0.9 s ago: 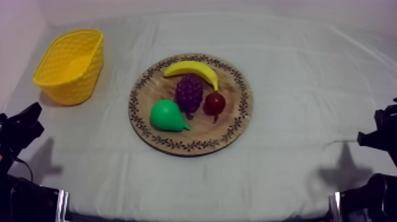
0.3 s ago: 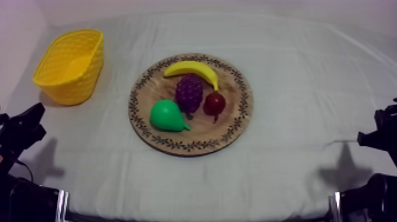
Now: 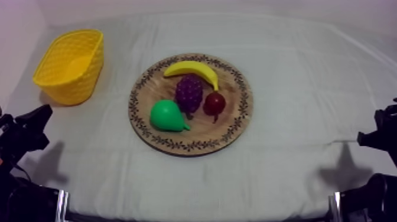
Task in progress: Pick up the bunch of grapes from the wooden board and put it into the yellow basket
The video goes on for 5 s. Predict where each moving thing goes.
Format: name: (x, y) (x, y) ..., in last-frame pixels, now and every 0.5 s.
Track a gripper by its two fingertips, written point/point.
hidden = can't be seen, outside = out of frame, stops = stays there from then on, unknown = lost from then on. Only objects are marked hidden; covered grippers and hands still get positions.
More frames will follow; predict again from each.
robot's left gripper: (51, 113)/(51, 113) (54, 112)/(54, 112) (48, 75)/(48, 75) (83, 32)/(83, 32) (160, 26)/(160, 26) (175, 34)/(183, 34) (168, 38)/(206, 36) (154, 57)/(201, 54) (157, 77)/(199, 78) (163, 89)/(202, 92) (168, 94)/(205, 100)

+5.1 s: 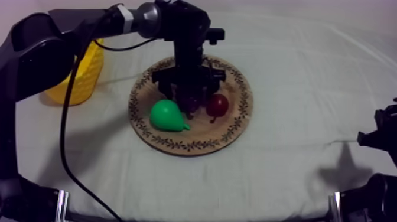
purple grape bunch: (189, 95) (190, 92) (196, 57) (160, 29) (114, 14) (71, 21) (61, 35) (68, 51) (75, 60) (81, 67) (81, 67)
robot's left gripper: (168, 94)/(205, 101) (174, 93)/(201, 97) (178, 62)/(209, 66) (155, 29)/(187, 31) (101, 20)/(128, 19) (55, 29)/(80, 25) (53, 45)/(76, 40) (56, 61)/(85, 56) (48, 61)/(81, 53) (45, 60)/(68, 55) (40, 80)/(46, 80)

